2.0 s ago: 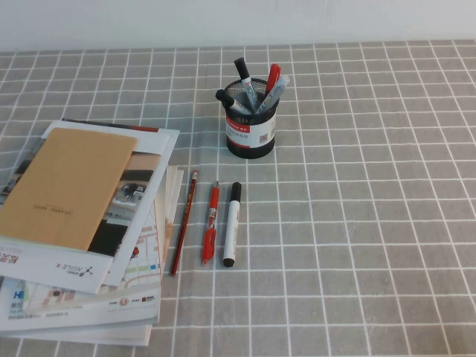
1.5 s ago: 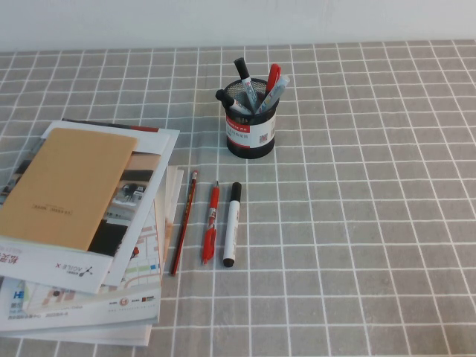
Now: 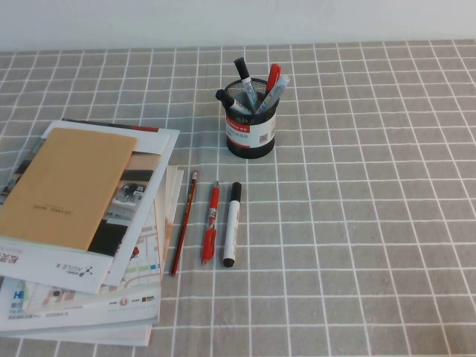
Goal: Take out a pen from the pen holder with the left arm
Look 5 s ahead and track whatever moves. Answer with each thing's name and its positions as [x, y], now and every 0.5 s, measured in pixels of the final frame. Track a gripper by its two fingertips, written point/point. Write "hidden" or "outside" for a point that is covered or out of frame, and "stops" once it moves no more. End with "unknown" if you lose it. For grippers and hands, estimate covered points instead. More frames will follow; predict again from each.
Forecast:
black robot gripper: outside outside outside [91, 210]/[79, 177] [172, 148]/[166, 132] [224, 136]/[211, 120] [231, 134]/[214, 112] [228, 104]/[229, 86] [231, 102]/[233, 84] [233, 105]/[234, 88] [236, 108]/[234, 93]

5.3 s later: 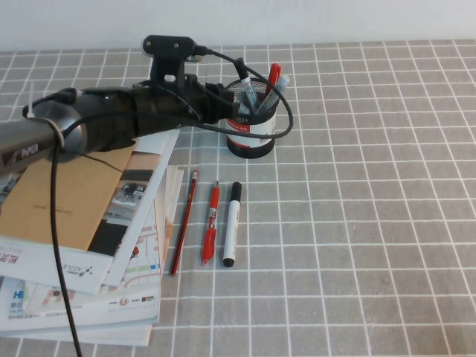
white marker with black cap and barcode: [245, 112] [250, 95] [251, 76] [240, 111] [237, 171] [252, 223] [252, 239] [245, 235] [244, 230] [241, 224] [240, 222]
white marker with black cap: [251, 95] [262, 93] [269, 91] [252, 98] [244, 100] hidden hidden hidden hidden [244, 100] [244, 100]
black robot gripper: [237, 109]/[234, 96] [240, 89]/[237, 76] [238, 68]/[237, 55] [236, 102]/[243, 91] [237, 152]/[249, 147] [262, 197]/[273, 196] [267, 211]/[278, 212] [256, 206]/[268, 208] [249, 201]/[262, 201] [242, 196]/[255, 196] [230, 195]/[252, 194]

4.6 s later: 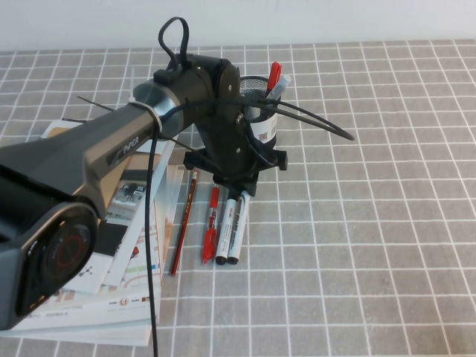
white marker with black cap and barcode: [240, 223] [240, 222] [263, 222] stops
black robot gripper: [240, 195]/[253, 195] [227, 195]/[251, 193] [223, 181]/[255, 180] [237, 91]/[271, 71] [212, 186]/[224, 156] [187, 280]/[177, 241] outside outside outside outside outside

